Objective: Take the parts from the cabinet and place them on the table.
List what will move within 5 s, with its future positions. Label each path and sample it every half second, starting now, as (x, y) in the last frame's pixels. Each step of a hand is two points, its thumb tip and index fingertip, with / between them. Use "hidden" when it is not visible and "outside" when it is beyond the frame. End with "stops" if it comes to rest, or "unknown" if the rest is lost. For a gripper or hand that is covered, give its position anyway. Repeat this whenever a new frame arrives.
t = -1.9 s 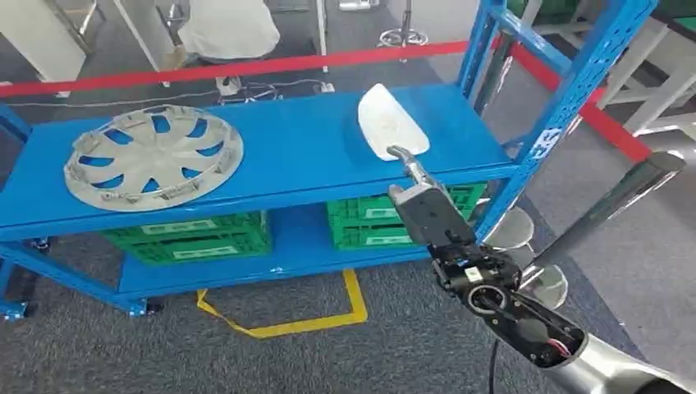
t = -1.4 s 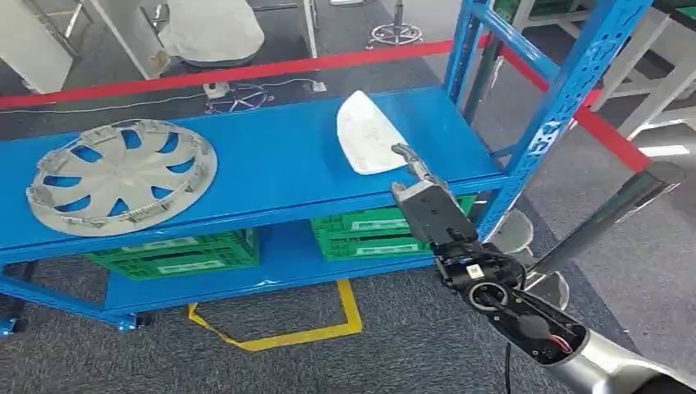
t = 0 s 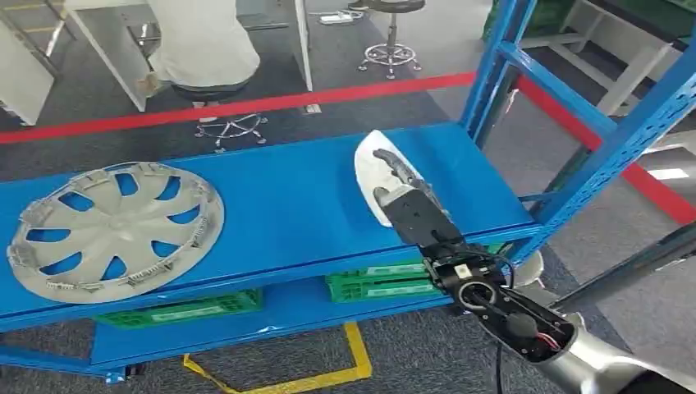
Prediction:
white curved mirror cover: (386, 181) (406, 192) (394, 190) (397, 190) (397, 190) (397, 190) (398, 190) (399, 190) (400, 190) (406, 187) (415, 184)
right robot hand: (378, 193)/(374, 152) (389, 201)/(406, 154) (398, 224)/(426, 161) (398, 233)/(424, 168) (395, 238)/(419, 178) (391, 243)/(414, 188) (391, 246)/(411, 194) (395, 246)/(412, 195) (399, 246)/(414, 196) (400, 240)/(414, 200) (400, 231)/(415, 202)

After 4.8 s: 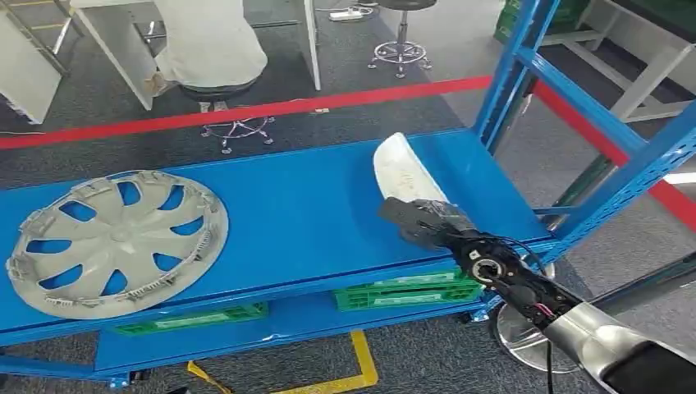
white curved mirror cover: (411, 184) (421, 183) (455, 190) (452, 163) (411, 150) (317, 186) (274, 209) (253, 220) (246, 223) stops
right robot hand: (400, 234)/(413, 204) (400, 226)/(418, 200) (407, 234)/(421, 210) (391, 219)/(412, 196) (352, 213)/(390, 187) (295, 253)/(332, 211) (264, 283)/(294, 231) (248, 297)/(276, 242) (242, 300)/(270, 246) stops

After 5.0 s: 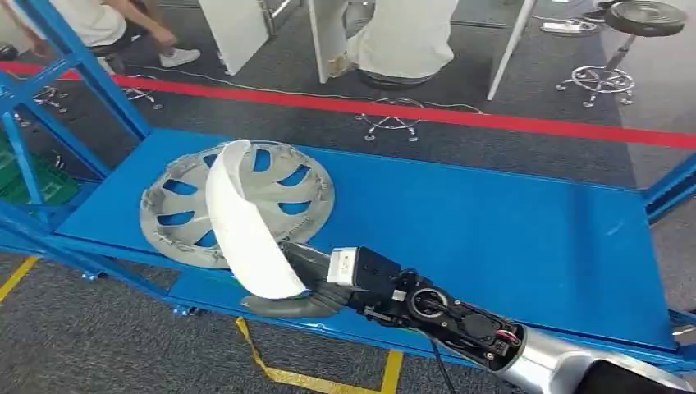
white curved mirror cover: (248, 225) (250, 227) (256, 228) (259, 231) (265, 232) (261, 232) (265, 233) (260, 234) (256, 236) (254, 240) (252, 244)
right robot hand: (241, 301)/(270, 248) (244, 305)/(272, 250) (246, 303)/(276, 250) (250, 305)/(279, 253) (254, 306)/(286, 254) (250, 306)/(281, 255) (254, 307)/(286, 255) (251, 309)/(281, 256) (249, 312)/(279, 259) (247, 315)/(277, 262) (246, 318)/(275, 264)

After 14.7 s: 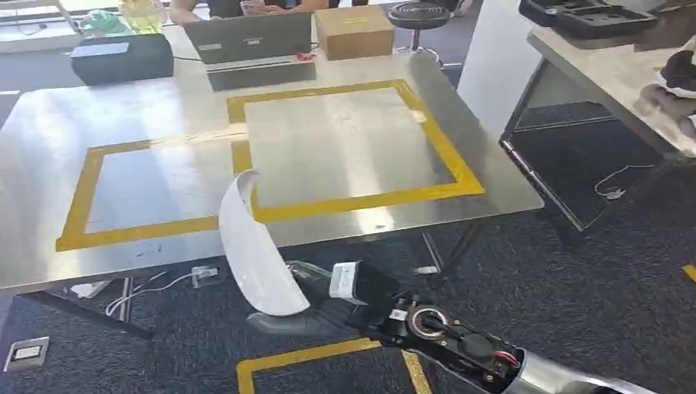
white curved mirror cover: (256, 248) (249, 246) (247, 245) (249, 245) (250, 246) (248, 246) (248, 243) (247, 237) (244, 211) (210, 188) (160, 207)
right robot hand: (247, 319)/(278, 268) (241, 316)/(272, 266) (238, 315)/(269, 264) (240, 315)/(272, 264) (241, 316)/(272, 264) (239, 316)/(270, 264) (238, 312)/(269, 262) (237, 307)/(268, 259) (233, 282)/(259, 238) (195, 264)/(206, 230) (147, 296)/(153, 262)

